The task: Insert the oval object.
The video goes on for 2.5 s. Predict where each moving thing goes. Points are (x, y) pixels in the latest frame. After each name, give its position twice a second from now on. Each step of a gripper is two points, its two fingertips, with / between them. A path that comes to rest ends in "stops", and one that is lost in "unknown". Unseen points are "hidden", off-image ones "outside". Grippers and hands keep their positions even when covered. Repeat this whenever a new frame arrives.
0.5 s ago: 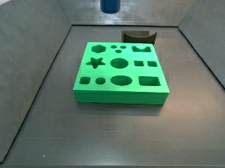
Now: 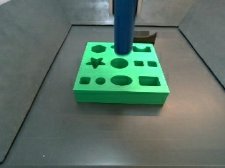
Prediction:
blue oval peg: (124, 25) (127, 44) (129, 59) (126, 60) (123, 63) (122, 63)
gripper: (135, 14)/(113, 13) (144, 40)/(126, 37) (137, 57)/(124, 51) (133, 59)/(124, 51) (125, 63)/(123, 54) (125, 67)/(124, 58)

